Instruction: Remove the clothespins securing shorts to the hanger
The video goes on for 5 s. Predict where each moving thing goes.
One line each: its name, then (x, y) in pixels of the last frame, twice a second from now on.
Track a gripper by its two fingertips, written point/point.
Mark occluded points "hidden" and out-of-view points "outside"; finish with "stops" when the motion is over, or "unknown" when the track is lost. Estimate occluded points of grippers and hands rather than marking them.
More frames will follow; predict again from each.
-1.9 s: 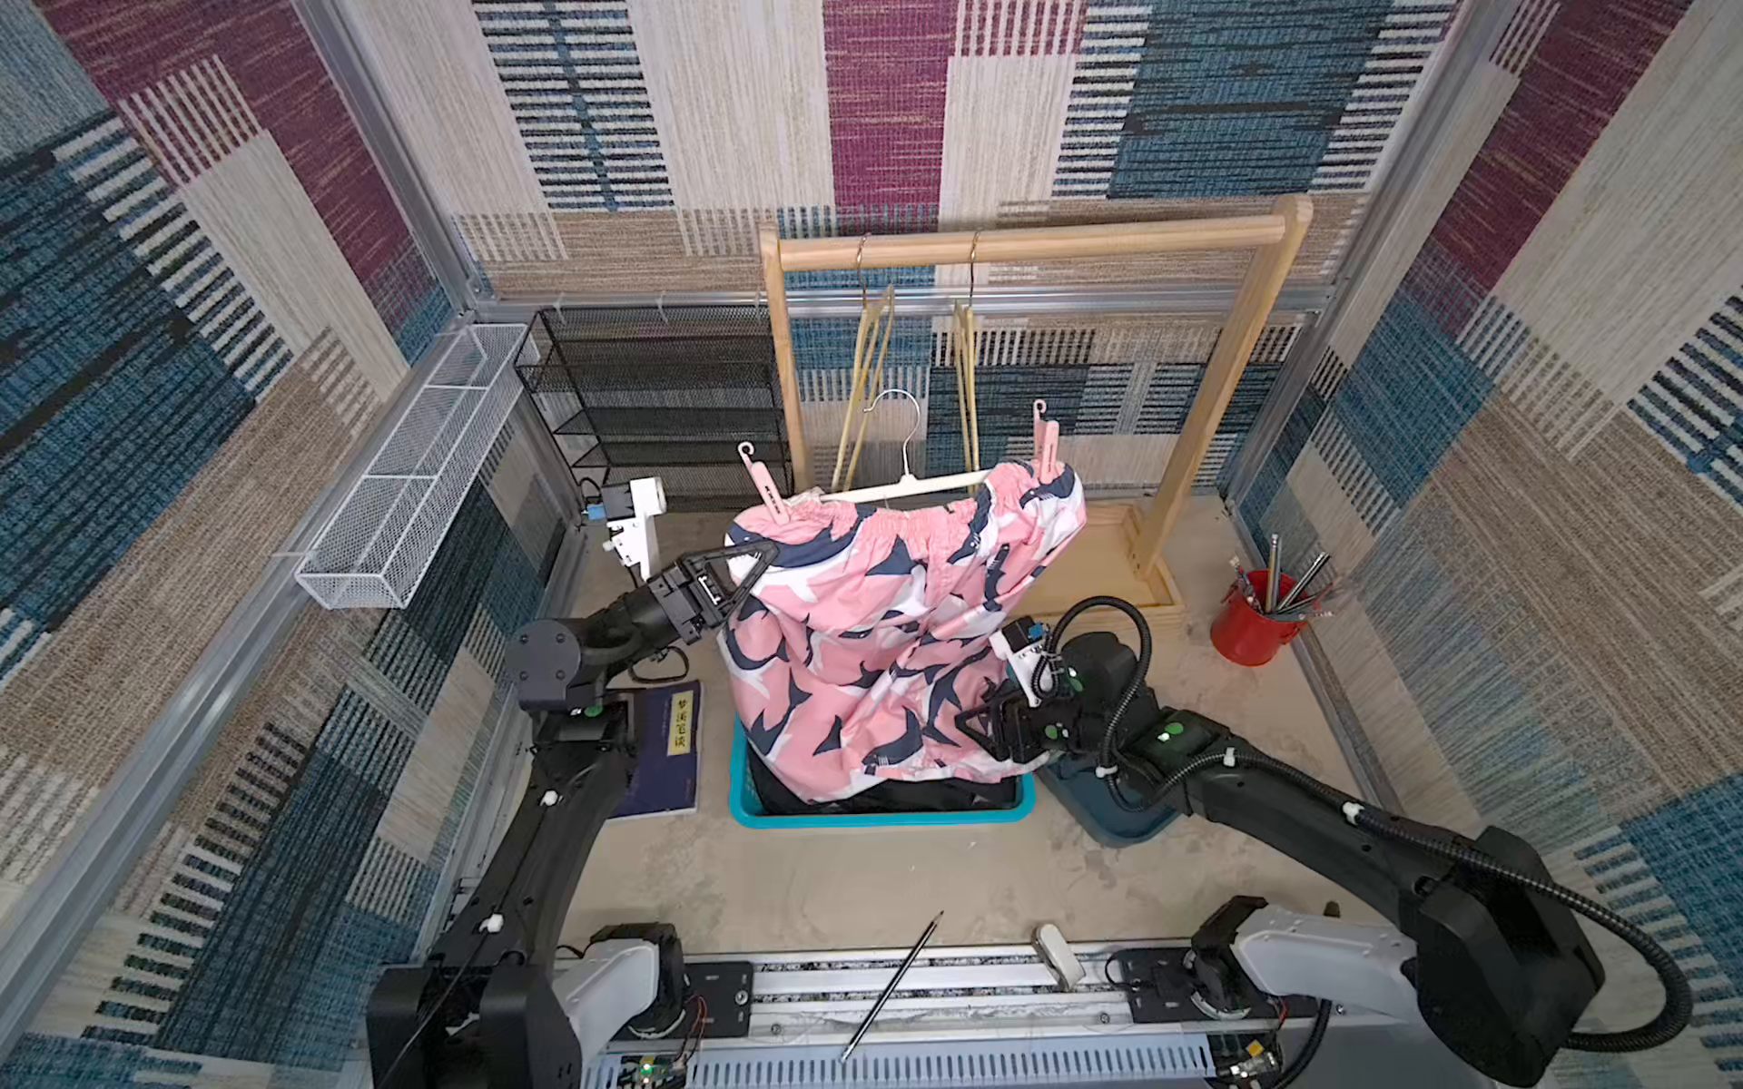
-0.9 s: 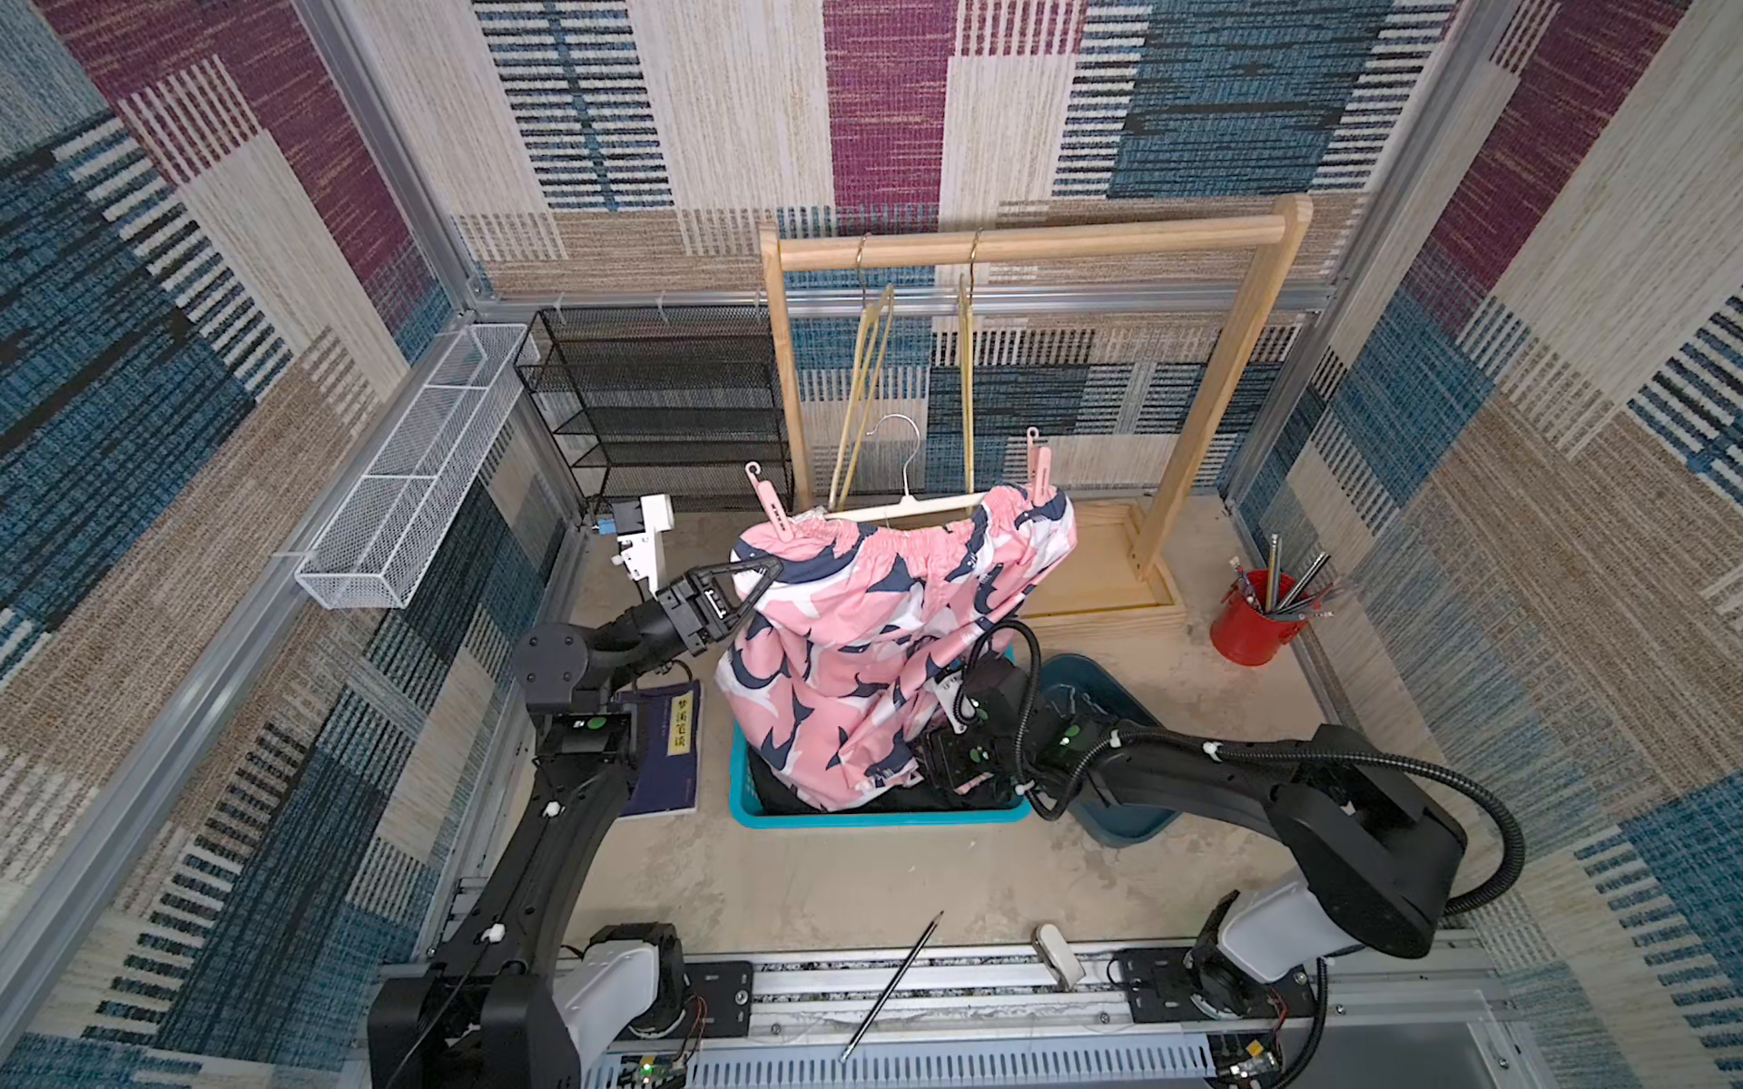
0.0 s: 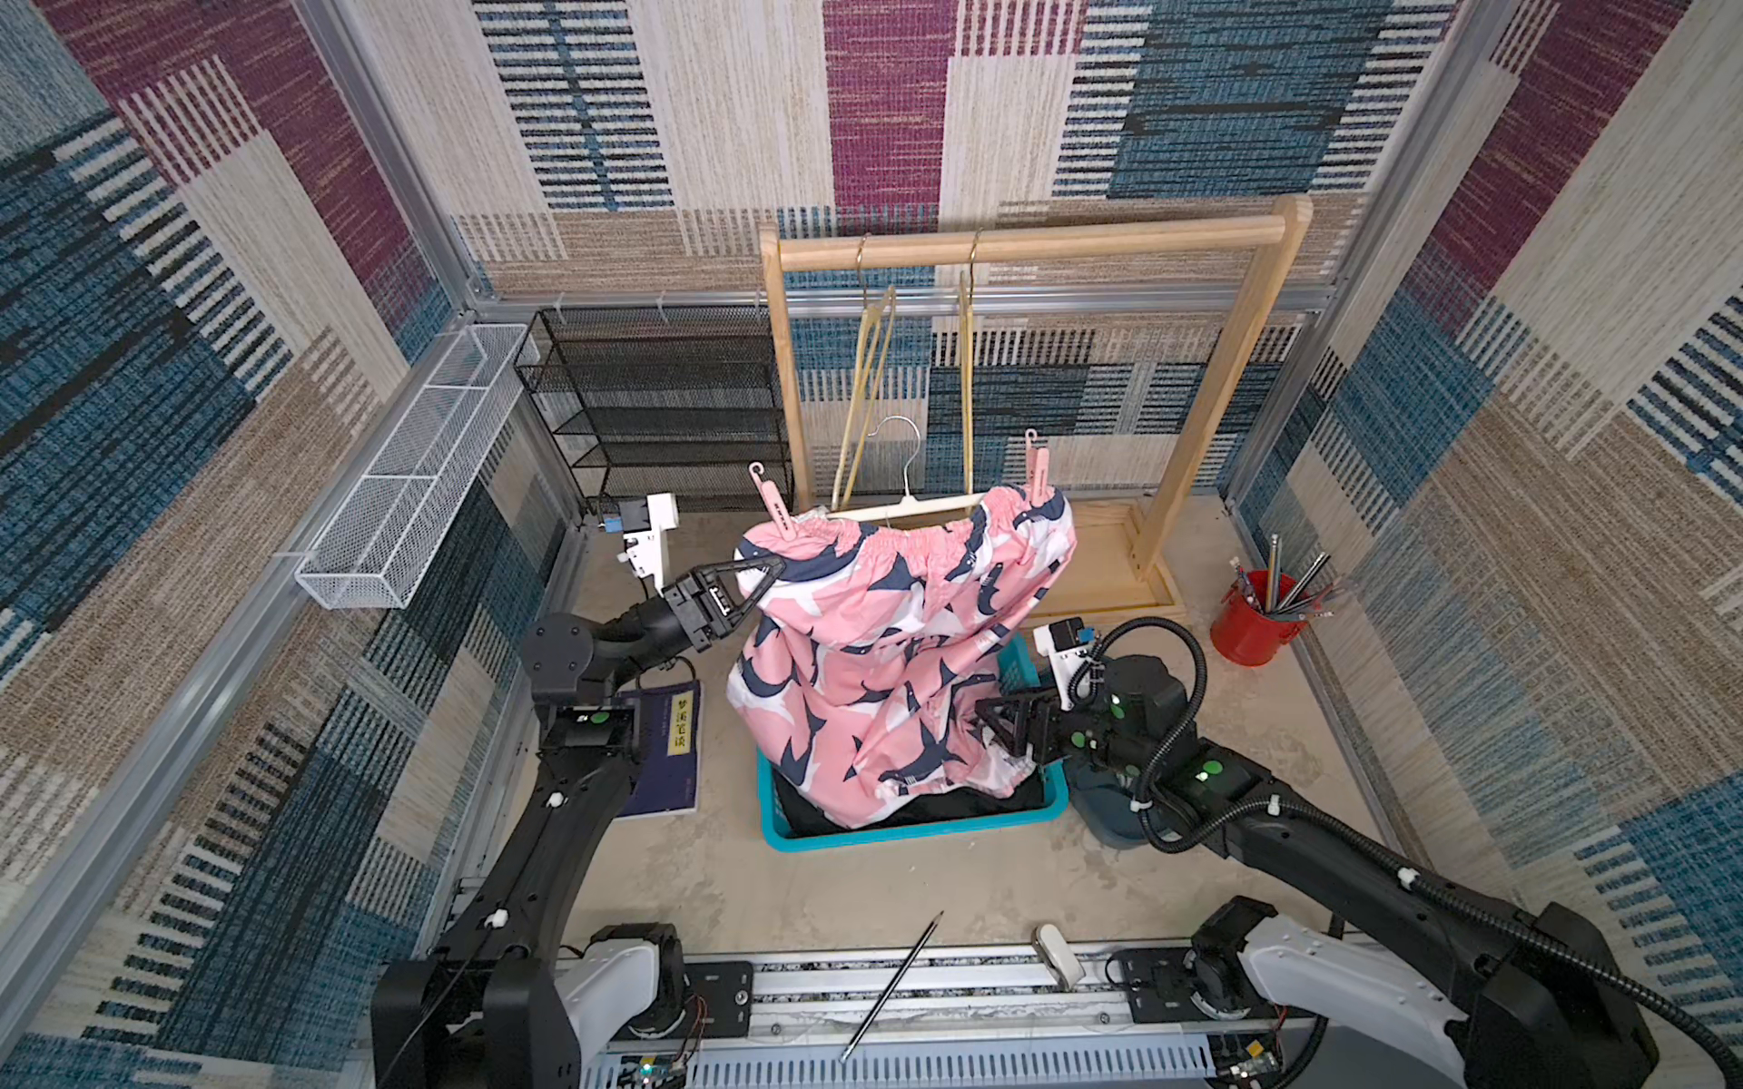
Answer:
pink and navy patterned shorts: (885, 648) (892, 665) (897, 682) (899, 686) stops
white hanger: (901, 534) (912, 556) (924, 585) (929, 594) (929, 594) (930, 596) (934, 602) (937, 607) (941, 612) stops
pink clothespin: (1035, 471) (1046, 505) (1060, 547) (1064, 555) (1059, 554) (1065, 570) (1084, 615) (1101, 661) (1084, 711) stops
pink clothespin: (771, 501) (782, 517) (797, 538) (804, 544) (805, 544) (808, 545) (813, 548) (817, 550) stops
robot's left gripper: (780, 560)/(781, 560) (788, 578)/(789, 579) (796, 602)/(796, 603) (801, 606)/(802, 607) (804, 605)/(804, 607) (806, 604)/(807, 605) (810, 610)/(810, 611) stops
robot's right gripper: (977, 706)/(1008, 697) (1055, 640)/(1077, 628) (1087, 573)/(1098, 544) (1067, 571)/(1063, 538) (1046, 568)/(1038, 540) (1043, 554)/(1042, 548) (1071, 503)/(1075, 500) (1094, 654)/(1102, 656) (1073, 694)/(1101, 705) (1090, 624)/(1117, 631) (1081, 545)/(1096, 524)

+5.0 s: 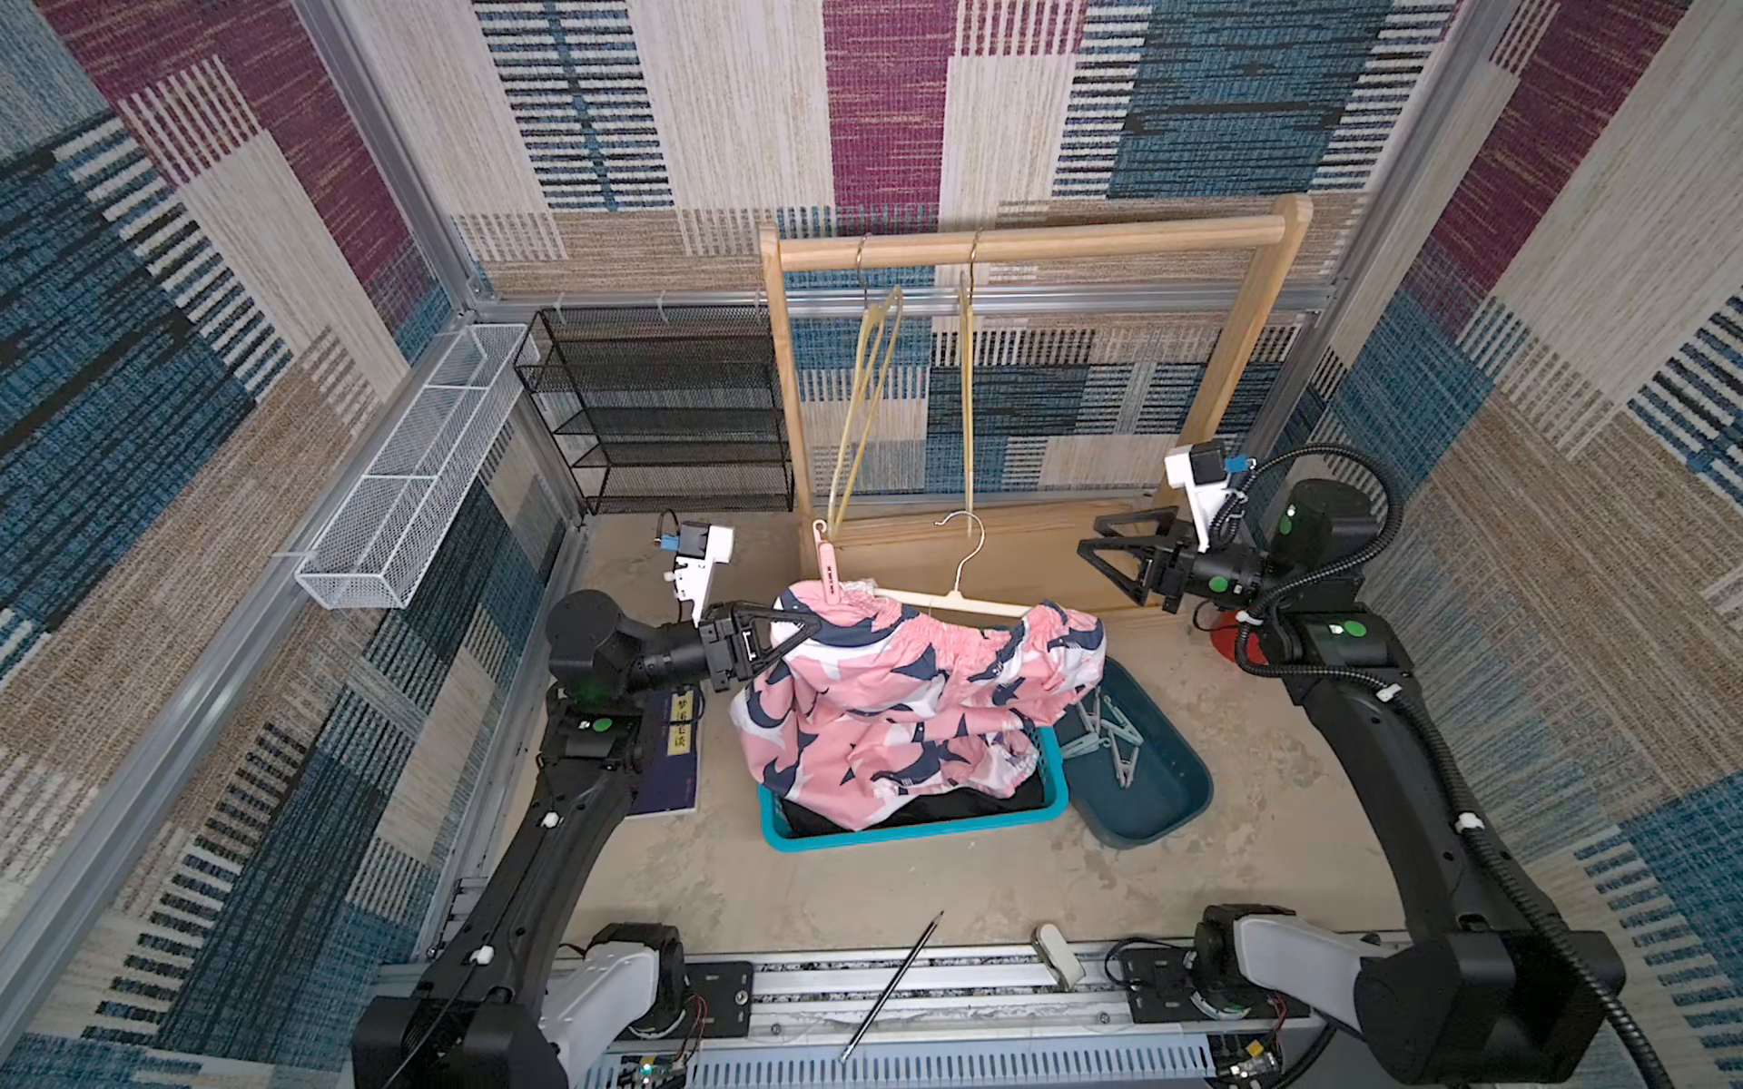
pink and navy patterned shorts: (904, 697) (905, 699) (906, 702) (907, 702) (906, 705) (901, 721) (897, 727) stops
white hanger: (945, 621) (950, 625) (954, 630) (956, 633) (958, 639) (953, 663) (947, 674) (942, 678) (940, 681) stops
pink clothespin: (825, 558) (833, 563) (841, 567) (844, 567) (845, 572) (833, 599) (825, 611) (818, 619) stops
robot's left gripper: (817, 620)/(818, 621) (827, 620)/(828, 622) (831, 623)/(831, 625) (830, 621)/(831, 622) (811, 598)/(830, 618) (801, 584)/(832, 602) (824, 614)/(841, 628) stops
robot's right gripper: (1081, 545)/(1096, 524) (994, 603)/(991, 573) (948, 623)/(942, 597) (944, 619)/(943, 616) (946, 622)/(946, 619) (938, 652)/(938, 649) (931, 659)/(930, 656) (922, 669)/(921, 666) (921, 671)/(920, 669) (917, 680)/(917, 678) (916, 688)/(916, 686)

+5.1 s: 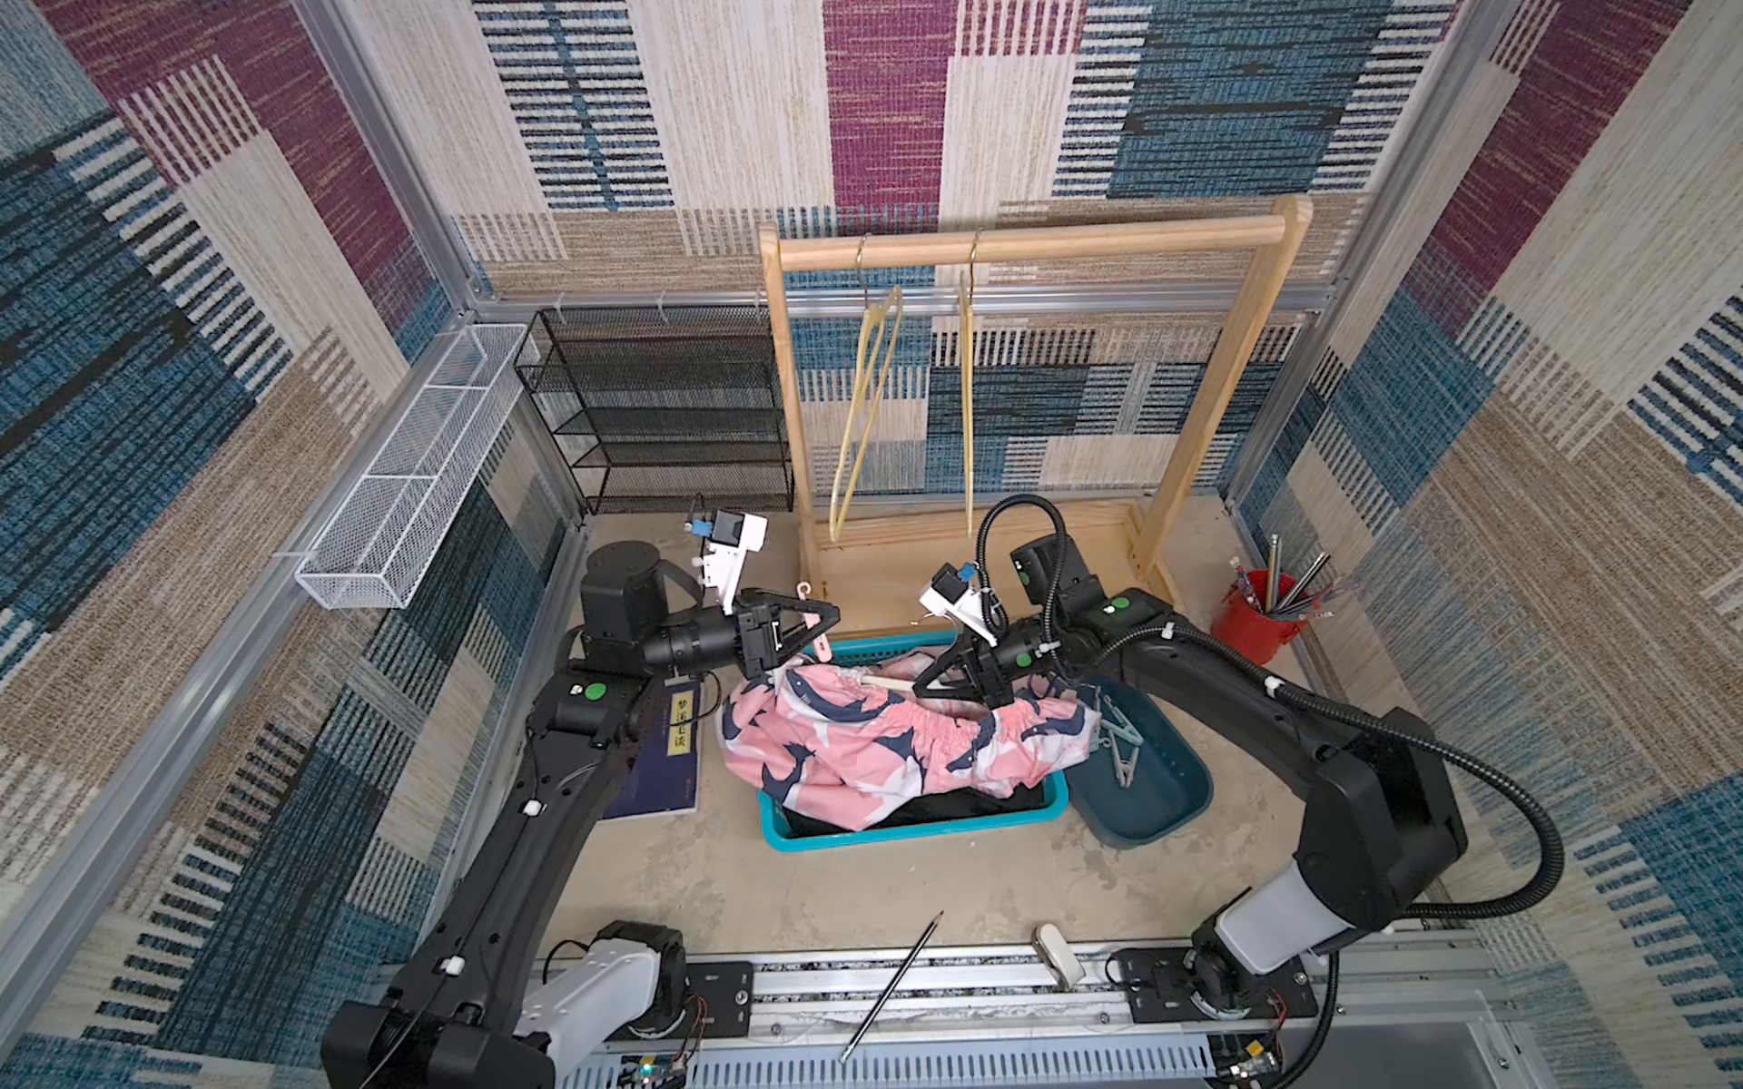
pink clothespin: (814, 623) (813, 631) (819, 636) (838, 641) (846, 638) (845, 635) (849, 633) (909, 635) (1049, 644) (1112, 690) (1109, 721)
robot's left gripper: (832, 611)/(838, 614) (831, 615)/(837, 619) (828, 623)/(835, 624) (851, 642)/(859, 638) (859, 635)/(867, 630) (861, 632)/(869, 627) (862, 628)/(870, 623) (843, 624)/(872, 607) (817, 616)/(845, 598) stops
robot's right gripper: (915, 691)/(915, 689) (915, 707)/(924, 692) (952, 648)/(980, 632) (888, 664)/(919, 641) (846, 674)/(878, 650) (842, 669)/(864, 652) (848, 660)/(855, 654) (879, 670)/(887, 664) (1033, 667)/(1042, 666) (1117, 704)/(1126, 706) (1095, 700)/(1130, 708)

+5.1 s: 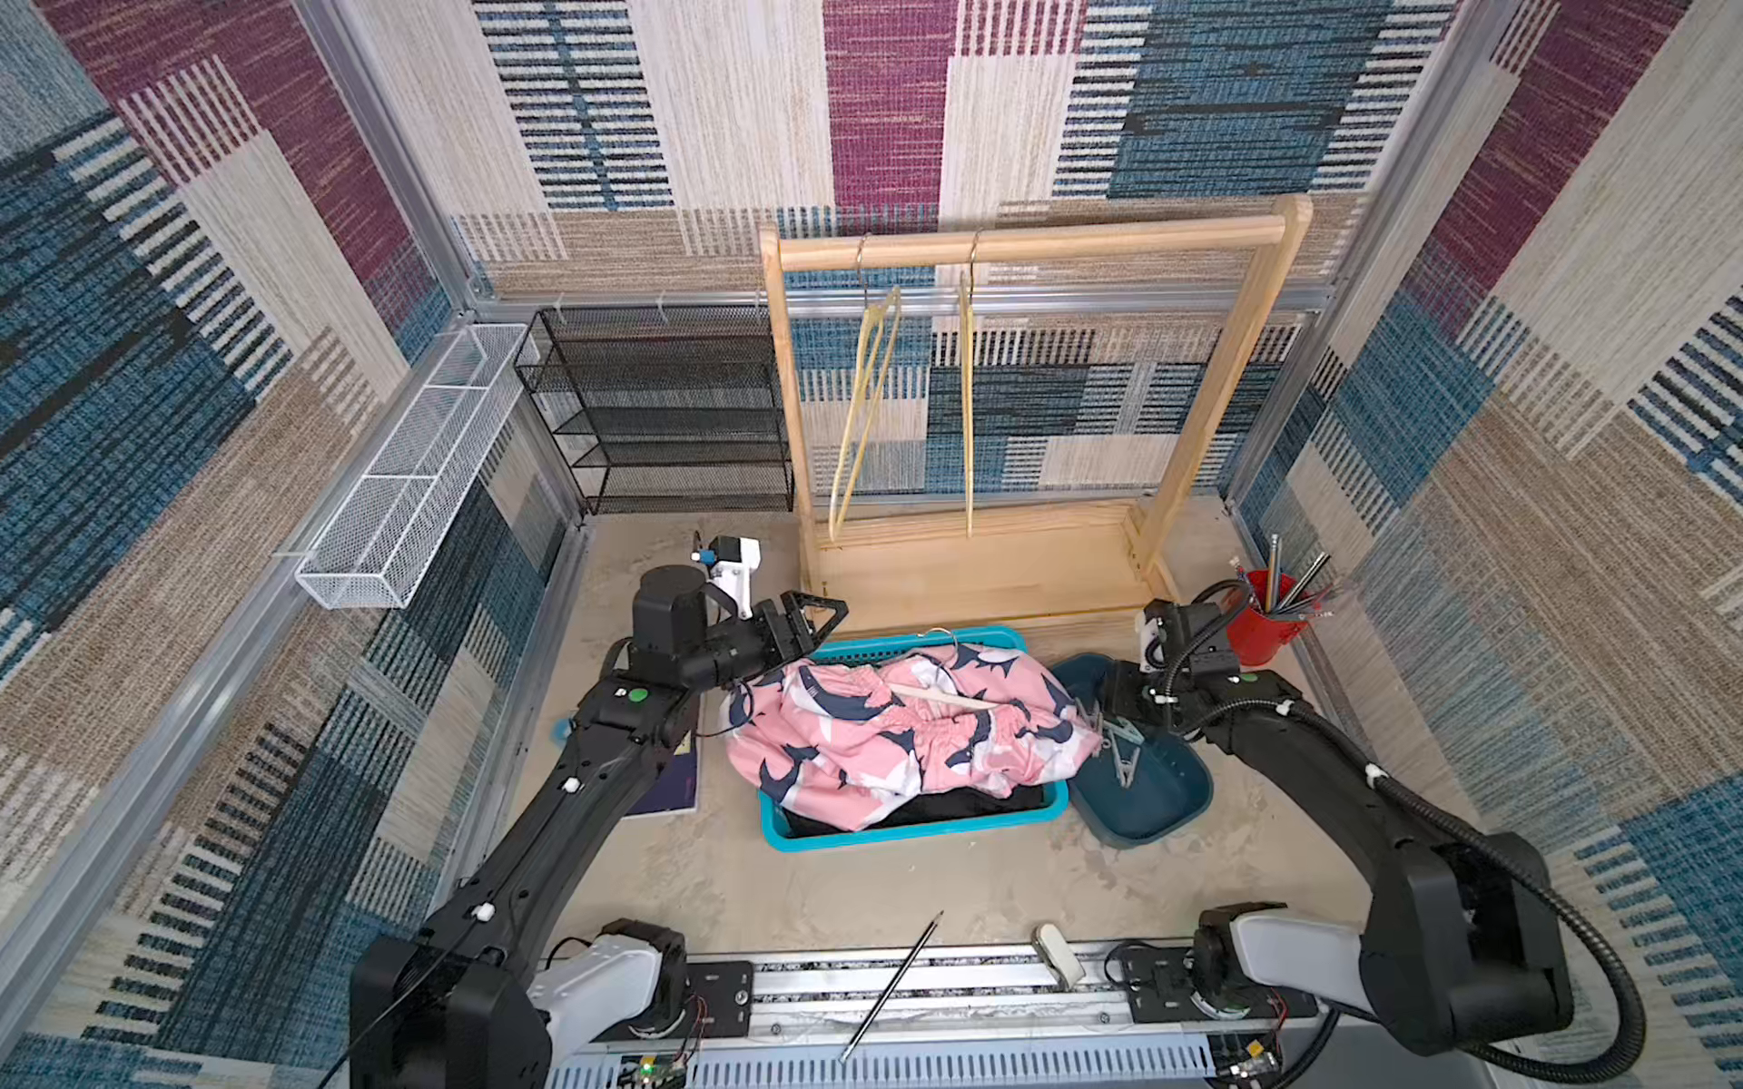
robot's left gripper: (814, 625)/(844, 608) (808, 626)/(844, 611) (805, 632)/(844, 618) (804, 634)/(844, 619) (805, 635)/(844, 620) (819, 664)/(861, 651) (828, 672)/(873, 661) (815, 670)/(853, 662) (827, 664)/(844, 661) (826, 662)/(829, 661) (771, 635)/(775, 635)
robot's right gripper: (1096, 689)/(1132, 696) (1010, 660)/(1034, 651) (938, 702)/(953, 686) (926, 698)/(942, 681) (925, 712)/(930, 706) (920, 687)/(922, 683) (895, 690)/(896, 687) (892, 686)/(893, 683) (901, 694)/(902, 692) stops

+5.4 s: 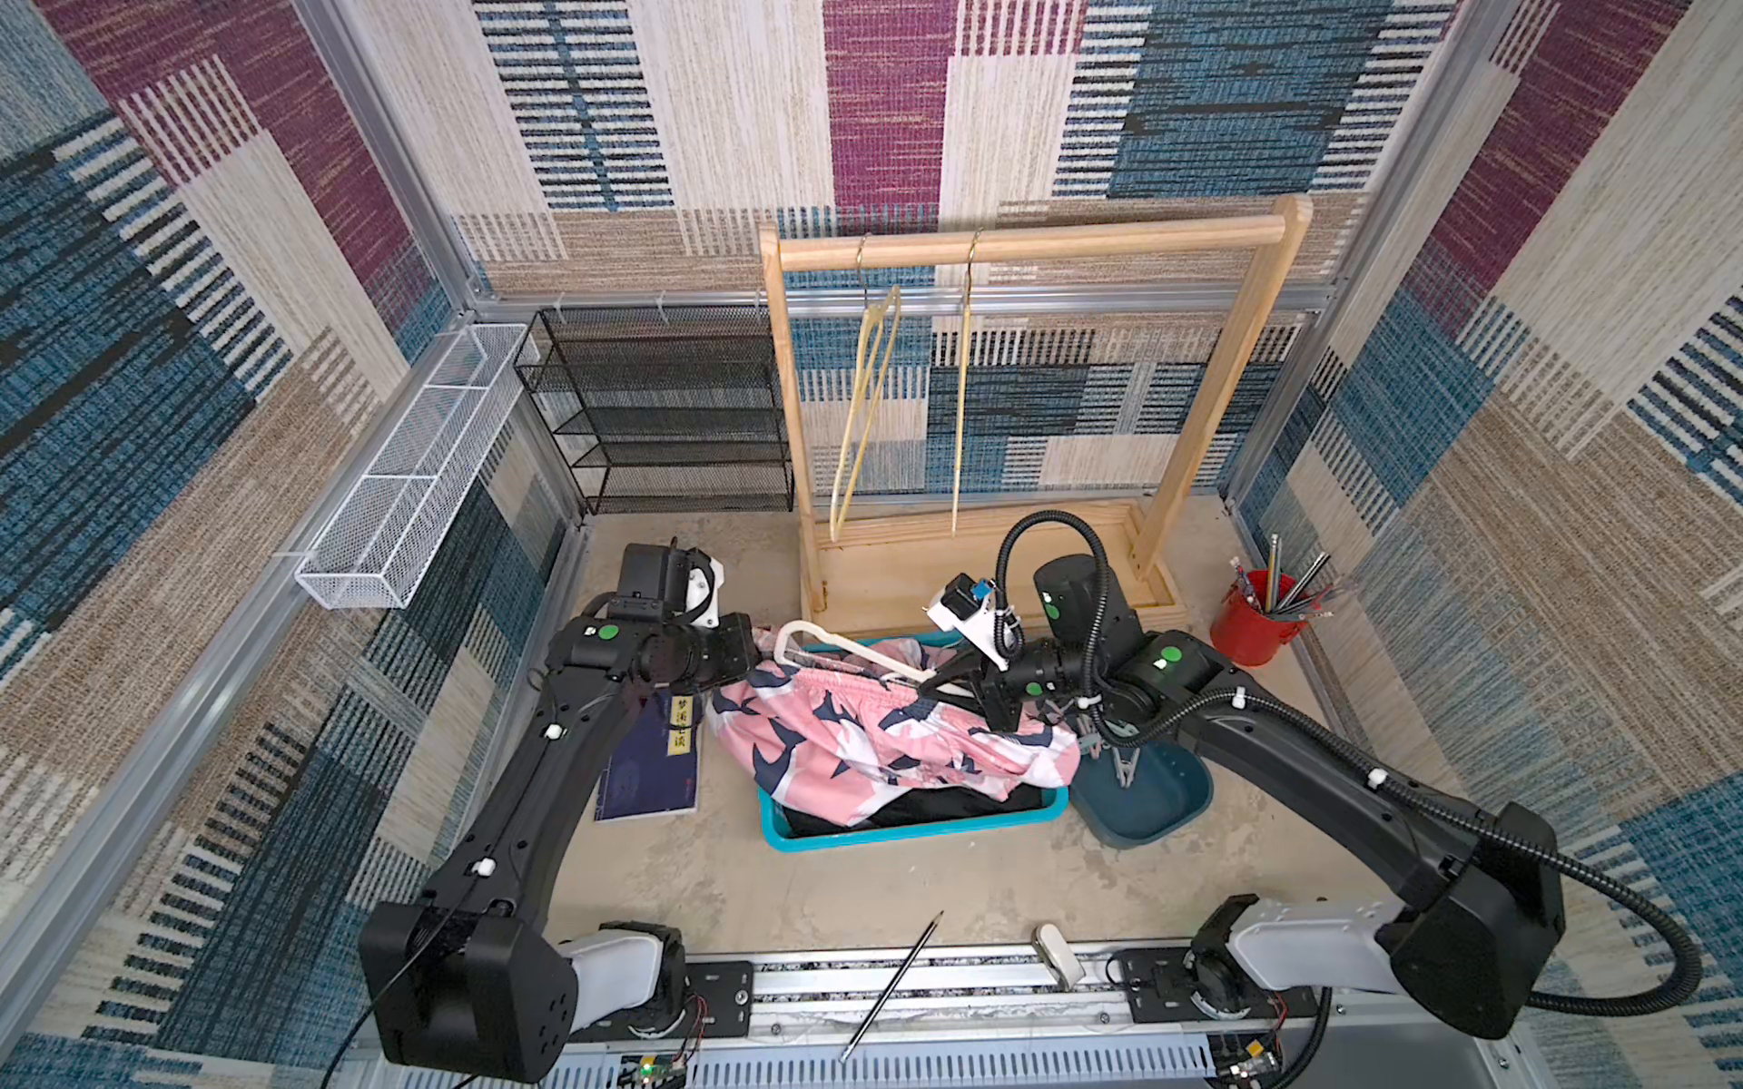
white hanger: (918, 683) (904, 648) (901, 659) (904, 672) (905, 673) (899, 669) (894, 668) (890, 669) (883, 666) (873, 654) (863, 636)
robot's left gripper: (755, 656)/(758, 655) (789, 682)/(792, 680) (879, 711)/(882, 710) (898, 723)/(914, 722) (793, 669)/(852, 662) (768, 645)/(803, 635) (770, 636)/(800, 632) (782, 638)/(796, 637) (795, 642)/(796, 642) (767, 614)/(769, 614) (746, 590)/(748, 590)
robot's right gripper: (923, 690)/(925, 686) (915, 651)/(918, 648) (910, 659)/(913, 655) (915, 671)/(917, 667) (918, 682)/(920, 678) (917, 669)/(918, 666) (922, 672)/(923, 668) (921, 676)/(922, 672) (919, 672)/(919, 668) (937, 672)/(955, 650) (980, 708)/(1013, 690)

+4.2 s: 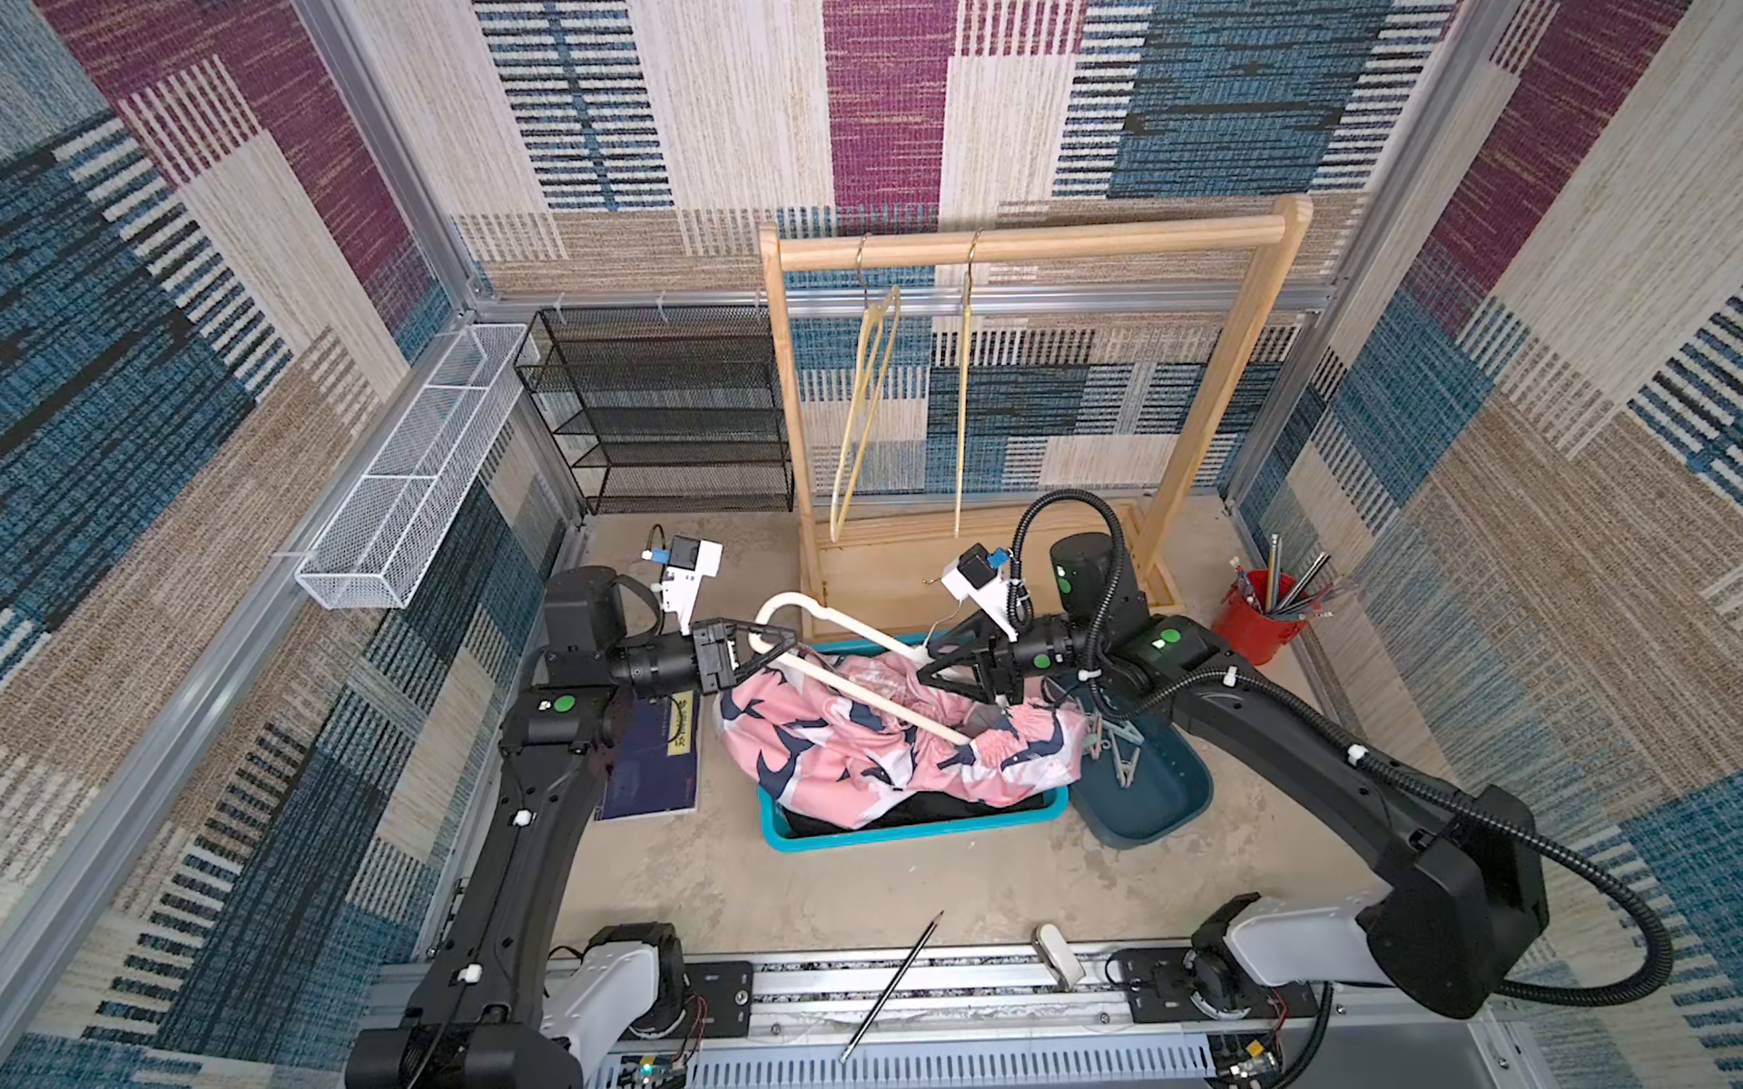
white hanger: (880, 664) (869, 646) (859, 629) (856, 618) (863, 618) (872, 622) (907, 548) (954, 449) (1062, 415) (1164, 416) (1169, 389)
robot's left gripper: (792, 636)/(793, 636) (755, 601)/(757, 602) (744, 589)/(746, 590) (747, 594)/(749, 594) (752, 596)/(753, 596) (753, 595)/(754, 595) (746, 593)/(759, 590) stops
robot's right gripper: (918, 676)/(925, 655) (957, 677)/(986, 657) (975, 723)/(1006, 706) (1009, 684)/(1034, 667) (1004, 672)/(1015, 654) (1005, 663)/(1006, 658) (1023, 643)/(1023, 640) (1094, 546)/(1096, 543) (1199, 504)/(1203, 502) (1241, 517)/(1246, 517) (1181, 514)/(1185, 514)

